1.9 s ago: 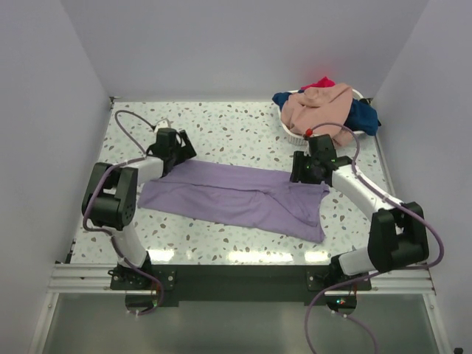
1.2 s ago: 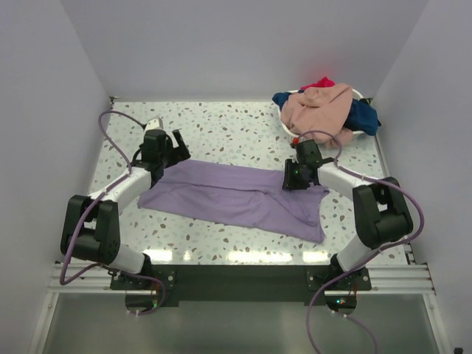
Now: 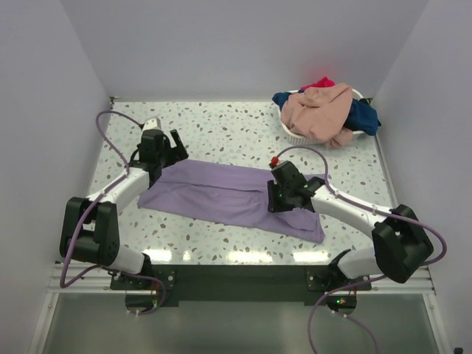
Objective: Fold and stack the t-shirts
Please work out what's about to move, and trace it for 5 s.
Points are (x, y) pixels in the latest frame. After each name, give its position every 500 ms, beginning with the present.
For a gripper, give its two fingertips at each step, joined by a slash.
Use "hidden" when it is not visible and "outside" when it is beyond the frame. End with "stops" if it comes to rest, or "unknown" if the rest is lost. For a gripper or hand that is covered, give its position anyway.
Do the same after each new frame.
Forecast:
purple t-shirt: (239, 198) (237, 197) (236, 196) (227, 194) (210, 190) (207, 189) (207, 188) (206, 186) (213, 190) stops
robot's left gripper: (163, 158)/(185, 150) (168, 161)/(189, 154) (188, 171)/(209, 168) (176, 177)/(197, 172) (164, 191)/(186, 185) (169, 189)/(192, 184) (175, 193)/(197, 189) (178, 200)/(201, 197) (200, 214)/(221, 211) (190, 209)/(214, 206) (188, 218)/(211, 216)
robot's right gripper: (269, 209)/(274, 208) (271, 202)/(287, 200) (281, 206)/(297, 206) (271, 195)/(285, 194) (249, 166)/(262, 164) (254, 161)/(271, 158) (256, 181)/(273, 179) (252, 158)/(268, 158) (244, 140)/(261, 140) (247, 139)/(267, 138) (234, 167)/(253, 164)

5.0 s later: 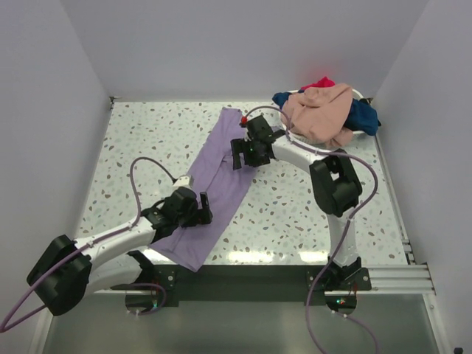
purple t-shirt: (213, 189) (222, 189) (229, 185) (232, 183) stops
robot's left gripper: (188, 218)/(212, 215) (205, 221)/(226, 218) (223, 225)/(244, 223) (218, 210)/(240, 210) (196, 216)/(221, 215) (188, 226)/(213, 224) (187, 230)/(212, 228) (186, 232)/(211, 231) (187, 232)/(211, 231) (187, 237)/(208, 236) (191, 247)/(208, 248)
robot's right gripper: (234, 168)/(253, 165) (232, 157)/(250, 156) (236, 145)/(254, 144) (234, 140)/(253, 139) (232, 157)/(252, 150) (249, 217)/(270, 210) (262, 223)/(284, 219) (260, 237)/(279, 235) (255, 246)/(273, 244) (259, 249)/(265, 248) (260, 249)/(265, 248)

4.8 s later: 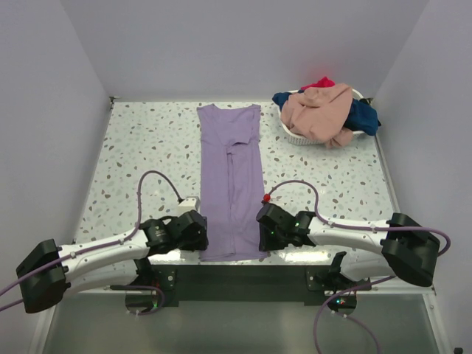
purple t-shirt: (232, 183) (232, 183) (232, 183) (232, 182) (232, 173) (232, 163) (232, 158) (232, 156) (232, 155) stops
robot's left gripper: (190, 242)/(207, 243) (192, 252)/(206, 253) (201, 257)/(207, 258) (203, 256)/(203, 256) (216, 229)/(216, 229) (213, 202)/(213, 202) (214, 180)/(214, 180) (209, 172)/(209, 172) (208, 171)/(208, 171) (208, 168)/(208, 168) (207, 166)/(207, 166)
robot's right gripper: (260, 249)/(265, 248) (259, 248)/(265, 248) (259, 248)/(265, 248) (266, 245)/(266, 245) (259, 222)/(259, 222) (254, 187)/(254, 187) (251, 165)/(251, 165) (257, 164)/(257, 164) (260, 162)/(260, 162) (260, 159)/(260, 159) (259, 155)/(259, 155)

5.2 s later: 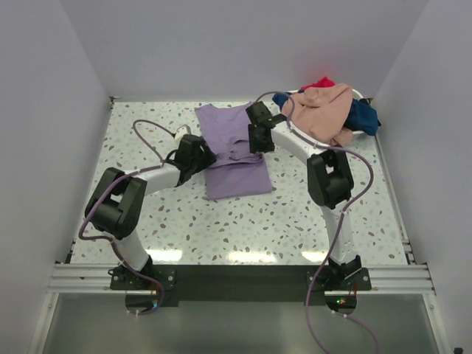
purple t-shirt: (233, 151) (233, 151) (233, 151) (233, 151) (233, 151) (233, 151) (233, 151) (236, 158) (243, 174) (247, 186) (250, 197)
robot's left gripper: (202, 163)/(215, 156) (205, 159)/(226, 151) (200, 181)/(222, 175) (197, 188)/(218, 184) (195, 196)/(214, 192) (201, 195)/(213, 193) (210, 197)/(213, 197) (210, 201)/(210, 201) (206, 215)/(206, 215) (207, 223)/(207, 223) (208, 219)/(208, 219)
robot's right gripper: (255, 151)/(264, 151) (251, 142)/(269, 142) (258, 180)/(275, 179) (263, 186)/(275, 186) (264, 188)/(270, 188) (264, 187)/(270, 187) (265, 187)/(268, 187) (270, 195)/(271, 195) (270, 217)/(271, 217) (274, 231)/(274, 231) (275, 240)/(275, 240)

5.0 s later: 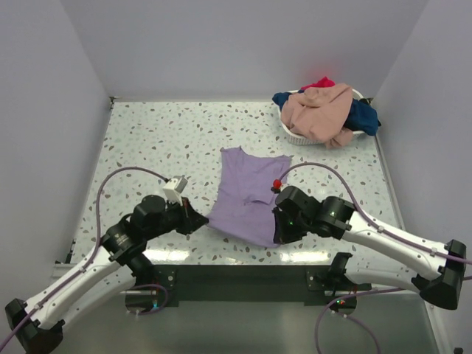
purple t-shirt: (250, 197) (251, 194) (255, 190) (257, 188) (257, 185) (257, 184) (257, 181) (257, 181) (257, 181) (255, 179) (239, 170)
robot's left gripper: (208, 219)/(208, 219) (215, 207)/(215, 207) (225, 189)/(225, 189) (226, 175)/(226, 175) (226, 168)/(226, 168) (225, 164)/(225, 164) (207, 144)/(229, 143) (213, 181)/(231, 179) (221, 184)/(237, 181) (238, 181)/(254, 179) (241, 177)/(241, 177)
robot's right gripper: (275, 240)/(275, 240) (283, 217)/(283, 217) (289, 192)/(289, 192) (291, 176)/(291, 176) (287, 166)/(287, 166) (282, 160)/(283, 160) (273, 141)/(295, 139) (267, 175)/(286, 173) (265, 183)/(282, 181) stops

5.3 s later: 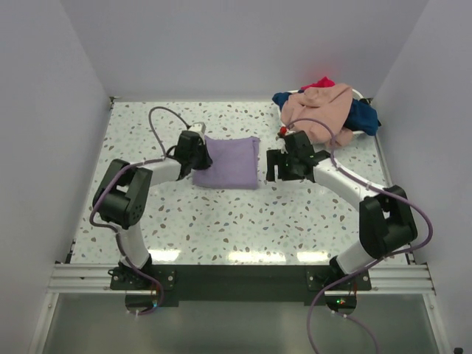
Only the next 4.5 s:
purple t-shirt: (227, 163) (199, 150) (174, 142) (170, 143) (172, 145) (167, 140) (152, 137) (148, 136) (141, 139) (136, 141)
robot's left gripper: (211, 161)/(212, 161) (187, 139)/(187, 139) (158, 128)/(159, 129) (151, 131)/(152, 131) (152, 135)/(153, 135) (152, 129)/(153, 129) (136, 115)/(137, 115) (136, 118)/(137, 118) (113, 110)/(138, 109) (109, 112)/(136, 107)

